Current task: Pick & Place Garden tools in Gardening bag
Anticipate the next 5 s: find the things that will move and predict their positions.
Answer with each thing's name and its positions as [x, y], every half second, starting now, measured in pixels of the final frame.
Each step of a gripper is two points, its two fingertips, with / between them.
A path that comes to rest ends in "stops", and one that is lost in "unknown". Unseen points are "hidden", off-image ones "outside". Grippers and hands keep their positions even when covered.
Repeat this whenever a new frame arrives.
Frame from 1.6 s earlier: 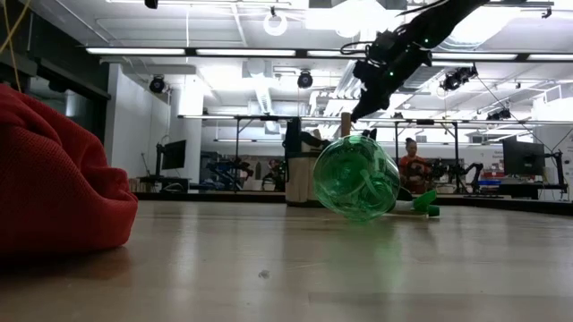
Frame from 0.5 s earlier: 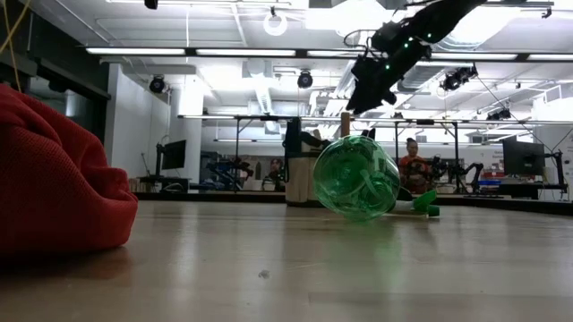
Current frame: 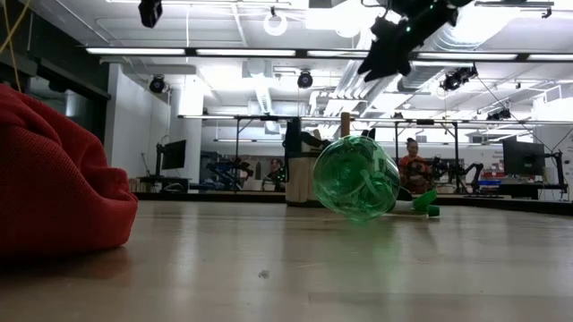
green spray bottle: [368, 181] [368, 181] [368, 181] [368, 181] [368, 181] [368, 181] [368, 181] [379, 177] [388, 156] [368, 71] [354, 66]
robot's left gripper: outside [213, 13]/outside [207, 18]/[208, 2] [199, 28]/[200, 12] [199, 26]/[199, 10] [198, 26]/[198, 9] [196, 27]/[196, 11] [196, 27]/[195, 11] [195, 27]/[195, 11] [195, 27]/[195, 10] [201, 26]/[201, 10]
robot's right gripper: [358, 75]/[364, 82] [383, 68]/[381, 80] [398, 86]/[411, 101] [413, 144]/[436, 153] [420, 171]/[448, 182] [419, 191]/[448, 201] [414, 210]/[441, 218] [422, 213]/[433, 217] [422, 206]/[424, 207] [383, 117]/[384, 118] [366, 73]/[367, 73]

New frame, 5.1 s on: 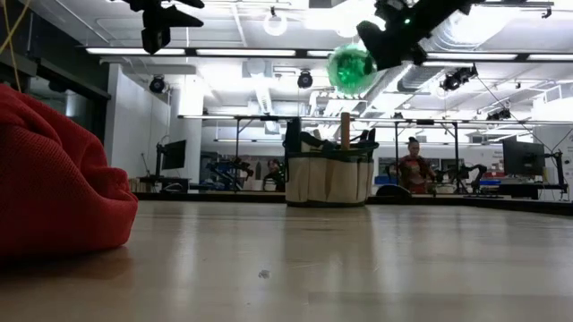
green spray bottle: [352, 70] [342, 94] [335, 116] [334, 122] [338, 127] [342, 133] [344, 137] [344, 140] stops
robot's right gripper: [362, 73]/[363, 73] [332, 75]/[332, 74] [313, 92]/[312, 91] [311, 96]/[310, 95] [314, 103]/[313, 101] [319, 113]/[318, 111] [323, 117]/[319, 112] [328, 118]/[323, 108] [346, 106]/[351, 101] [356, 117]/[356, 117] [363, 128]/[363, 128]

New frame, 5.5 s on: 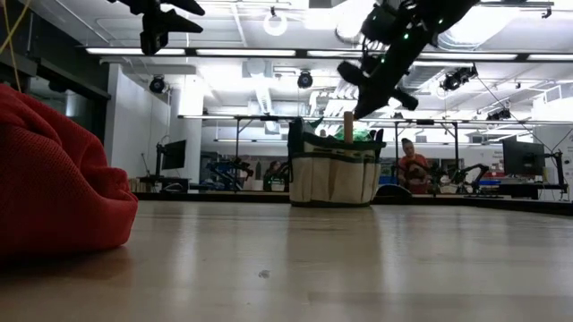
green spray bottle: [345, 143] [344, 157] hidden hidden hidden hidden hidden hidden hidden hidden hidden
red gardening gloves: [49, 174] [49, 174] [49, 174] [49, 174] [49, 174] [49, 174] [49, 175] [48, 176] [159, 102] [327, 27] [350, 41]
robot's left gripper: [202, 31]/[203, 15] [200, 33]/[201, 18] [193, 41]/[195, 26] [182, 17]/outside [140, 30]/[129, 2] [16, 75]/outside outside outside [54, 146]/[47, 141] [285, 48]/[286, 46] [318, 56]/[319, 54]
robot's right gripper: [355, 116]/[355, 116] [356, 142]/[356, 142] [355, 108]/[355, 109] [369, 82]/[370, 83] [388, 74]/[388, 74] [402, 60]/[402, 60] [411, 52]/[411, 52] [422, 44]/[422, 44] [440, 47]/[440, 48] [435, 34]/[435, 35] [423, 22]/[423, 22]

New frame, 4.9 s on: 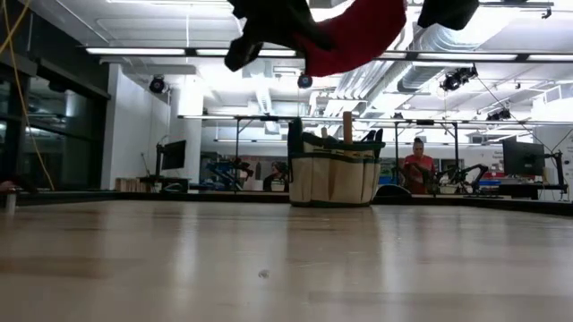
red gardening gloves: [352, 34] [342, 68] [344, 65] [345, 62] [350, 65] [357, 71] [364, 77] [361, 75] [363, 85] [347, 108] [344, 126]
robot's left gripper: [321, 50]/[322, 49] [310, 70]/[311, 68] [315, 57]/[316, 55] [318, 48]/[319, 47] [319, 47]/[321, 41] [312, 45]/[314, 40] [298, 37]/[301, 21] [261, 29]/[263, 17] [240, 33]/[239, 20] [221, 35]/[220, 21] [216, 30]/[214, 15]
robot's right gripper: [424, 23]/[424, 24] [410, 1]/[399, 8] [367, 32]/[353, 24] [353, 55]/[345, 49] [352, 54]/[352, 54] [360, 58]/[359, 58] [371, 68]/[371, 68] [371, 72]/[371, 72] [369, 77]/[369, 77] [356, 96]/[356, 95] [346, 128]/[346, 128]

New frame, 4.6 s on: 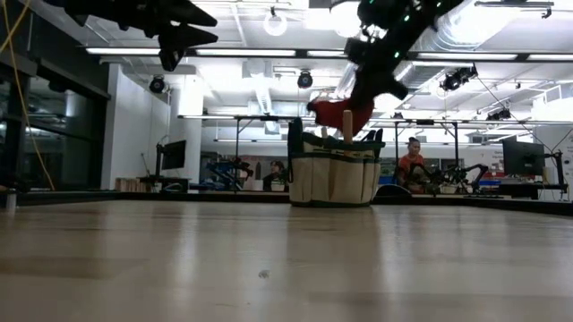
red gardening gloves: [343, 114] [344, 129] [346, 145] [349, 138] stops
robot's left gripper: [218, 38]/[217, 24] [216, 30]/[215, 15] [216, 31]/[215, 16] [216, 31]/[215, 16] [204, 7]/outside [182, 24]/[180, 10] [177, 39]/[173, 25] [178, 44]/[174, 31] [164, 55]/[159, 43] [160, 83]/[157, 72] [160, 85]/[158, 72]
robot's right gripper: [351, 104]/[350, 104] [346, 131]/[346, 131] [345, 144]/[345, 144] [343, 124]/[342, 119] [346, 98]/[351, 96] [389, 33]/[386, 60] [406, 24]/[399, 58] [419, 48]/[412, 80] [433, 57]/[425, 90] [438, 78]/[434, 107] [439, 82]/[434, 109]

